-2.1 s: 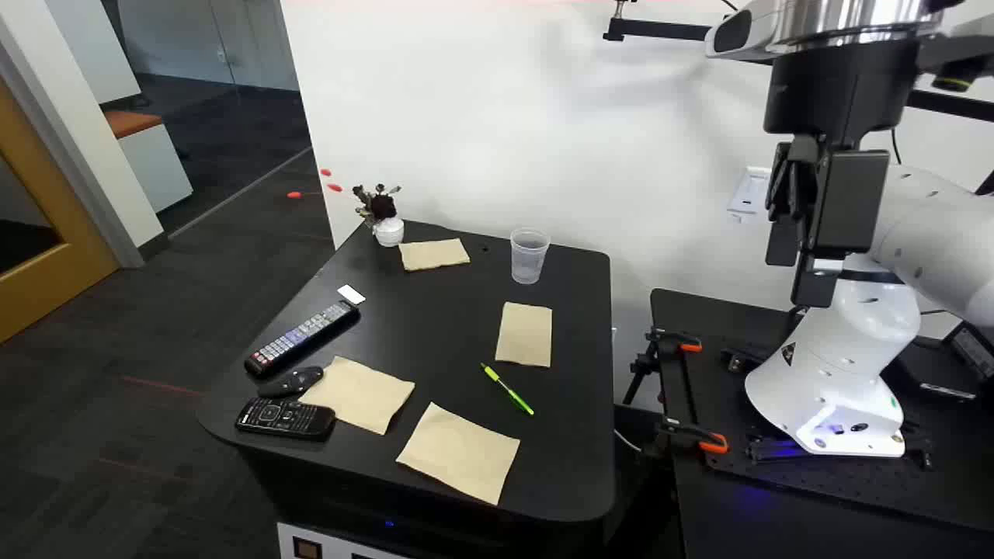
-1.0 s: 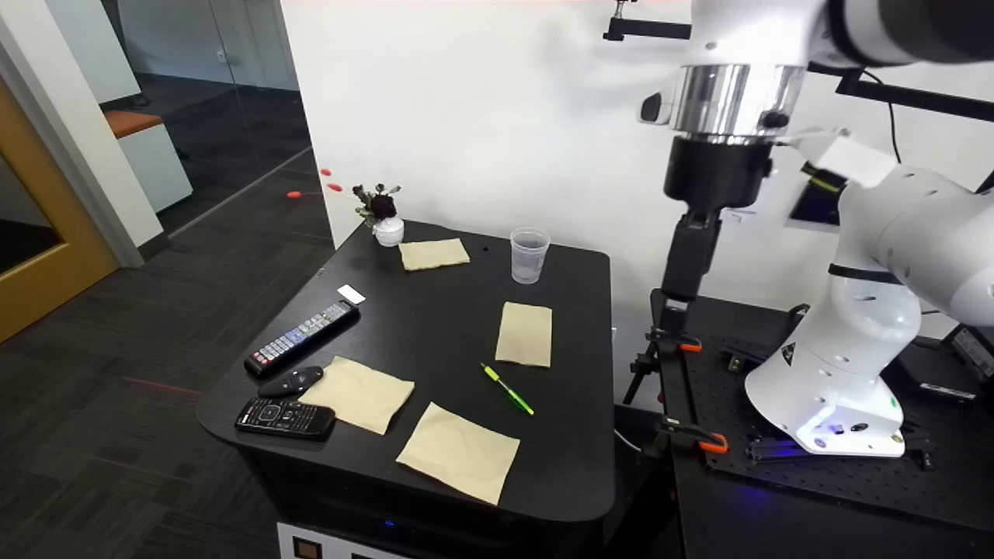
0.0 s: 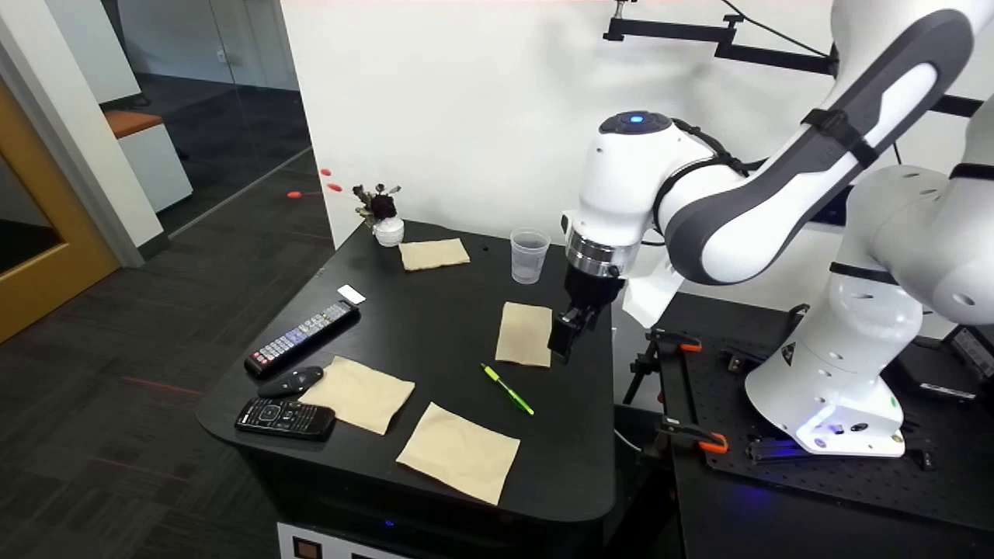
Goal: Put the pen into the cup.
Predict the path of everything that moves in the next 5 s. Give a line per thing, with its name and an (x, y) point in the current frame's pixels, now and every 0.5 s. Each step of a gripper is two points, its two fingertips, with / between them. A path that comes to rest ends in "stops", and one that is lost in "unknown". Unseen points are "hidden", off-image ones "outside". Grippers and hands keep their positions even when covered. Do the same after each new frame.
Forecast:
green pen: (508, 390) (508, 390) (508, 390) (508, 390) (508, 390) (508, 390) (508, 390) (505, 393) (500, 367) (493, 313) (486, 275)
gripper: (587, 328)/(562, 359) (583, 328)/(557, 359) (563, 323)/(535, 350) (537, 337)/(505, 363) (515, 353)/(480, 378) (509, 361)/(473, 385) (506, 368)/(477, 388) (494, 379)/(487, 385) (491, 369)/(487, 372) (484, 305)/(479, 308) (475, 257)/(470, 260)

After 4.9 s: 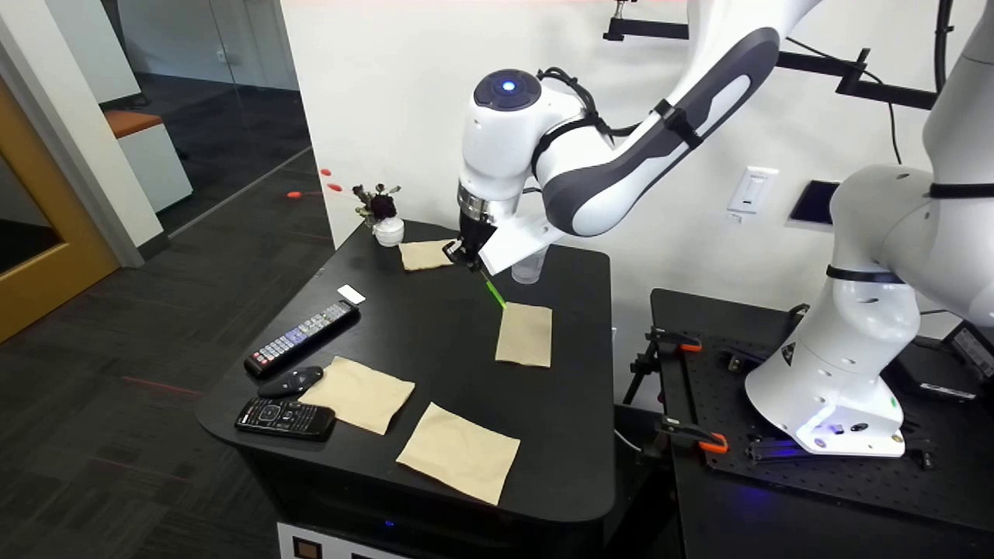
green pen: (488, 281) (484, 260) (492, 250) hidden hidden hidden hidden hidden hidden hidden hidden
gripper: (477, 265)/(472, 268) (475, 242)/(470, 244) (487, 218)/(481, 220) (510, 195)/(504, 196) (529, 190)/(524, 189) (543, 193)/(538, 192) (554, 197)/(549, 195) (553, 198)/(548, 196) (546, 203)/(542, 202) (543, 218)/(537, 218) (552, 223)/(525, 219)

